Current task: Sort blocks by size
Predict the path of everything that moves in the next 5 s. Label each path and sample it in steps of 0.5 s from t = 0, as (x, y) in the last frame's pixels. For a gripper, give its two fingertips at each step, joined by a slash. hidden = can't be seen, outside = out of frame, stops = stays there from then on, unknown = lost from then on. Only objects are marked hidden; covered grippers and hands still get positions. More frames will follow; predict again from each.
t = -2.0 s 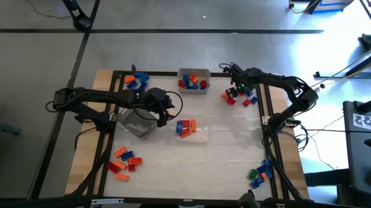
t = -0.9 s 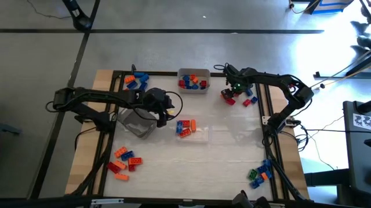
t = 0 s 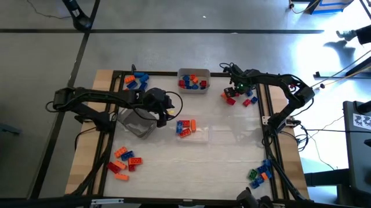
small red brick: (237, 94) hidden hidden hidden hidden (203, 73) (199, 76) (193, 83) stops
robot's right gripper: (232, 95)/(240, 93) (233, 96)/(238, 95) (232, 90)/(236, 89) (226, 81)/(230, 79) (212, 78)/(215, 75) (199, 74)/(202, 71) (198, 76)/(202, 73) (207, 76)/(212, 70) (235, 76)/(242, 72) (236, 81)/(243, 77) (236, 83)/(243, 79)

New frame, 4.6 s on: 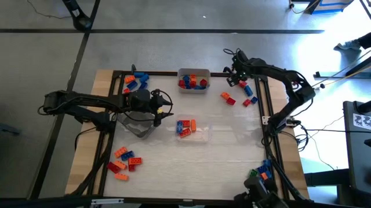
small orange brick: (240, 83) (240, 83) (240, 83) hidden hidden hidden hidden hidden (210, 76) (204, 77) (200, 80)
robot's right gripper: (235, 81)/(242, 78) (236, 83)/(243, 79) (234, 84)/(240, 80) (234, 85)/(240, 82) (233, 87)/(238, 84) (234, 86)/(237, 83) (233, 82)/(236, 80) (220, 79)/(224, 76) (207, 79)/(210, 76) (201, 79)/(204, 75) (199, 76)/(202, 73)

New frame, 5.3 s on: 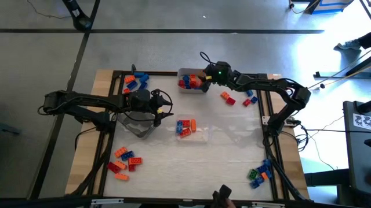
small blue brick: (254, 100) (254, 100) (254, 100) (254, 100) (254, 100) (254, 100) (253, 100) (246, 106) (233, 113) stops
robot's right gripper: (199, 77)/(203, 71) (220, 78)/(226, 71) (243, 90)/(250, 84) (251, 97)/(255, 95) (257, 100)/(257, 100) (253, 101)/(254, 100) (253, 105)/(253, 104) (243, 114)/(243, 113) (232, 112)/(232, 111) (233, 110)/(233, 109) (237, 115)/(239, 112)

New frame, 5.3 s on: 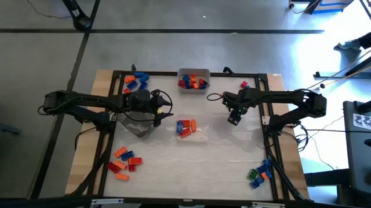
small blue brick: hidden hidden hidden hidden (205, 92) (203, 84) (201, 79) (201, 81) (202, 82) (204, 82) (205, 82)
robot's left gripper: (173, 106)/(173, 114) (173, 106)/(173, 114) (173, 106)/(173, 114) (173, 106)/(173, 114) (173, 106)/(173, 114) (173, 106)/(173, 114) (173, 105)/(173, 114) (173, 105)/(173, 114) (173, 105)/(173, 114) (160, 91)/(164, 98) (142, 81)/(149, 85)
robot's right gripper: (235, 117)/(240, 110) (231, 117)/(236, 109) (232, 117)/(235, 111) (232, 116)/(234, 112) (216, 103)/(218, 99) (198, 83)/(201, 80) (199, 79)/(201, 76) (198, 79)/(201, 75) (198, 79)/(203, 73) (205, 78)/(211, 70) (205, 89)/(211, 81)

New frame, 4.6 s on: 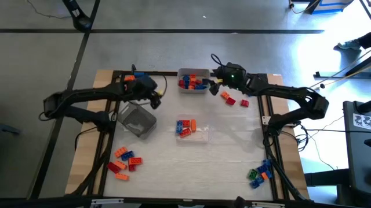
long blue brick: hidden hidden hidden hidden hidden hidden (177, 109) (185, 121) (205, 124) (200, 133) (200, 133)
robot's left gripper: (156, 89)/(161, 95) (140, 82)/(147, 85) (140, 83)/(147, 87) (143, 84)/(148, 87) (145, 85)/(148, 88) (163, 89)/(165, 93) (181, 108)/(181, 113) (188, 118)/(188, 123) (185, 115)/(184, 123) (159, 130)/(158, 138) (143, 146)/(143, 154)
robot's right gripper: (206, 79)/(213, 71) (204, 92)/(209, 83) stops

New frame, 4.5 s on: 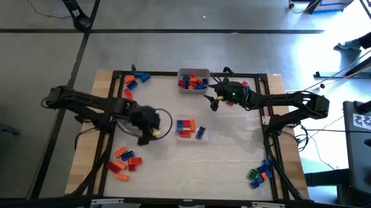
long red-orange brick: (135, 161) (135, 161) (135, 161) (135, 161) hidden hidden hidden (170, 125) (184, 120) (191, 123) (190, 123)
robot's left gripper: (159, 130)/(158, 138) (143, 146)/(143, 154) (134, 153)/(135, 162) (134, 156)/(135, 165) (134, 155)/(134, 164) (134, 158)/(133, 162) (144, 143)/(143, 148) (168, 122)/(168, 128) (184, 116)/(184, 121) (191, 121)/(192, 126) (188, 119)/(189, 125)

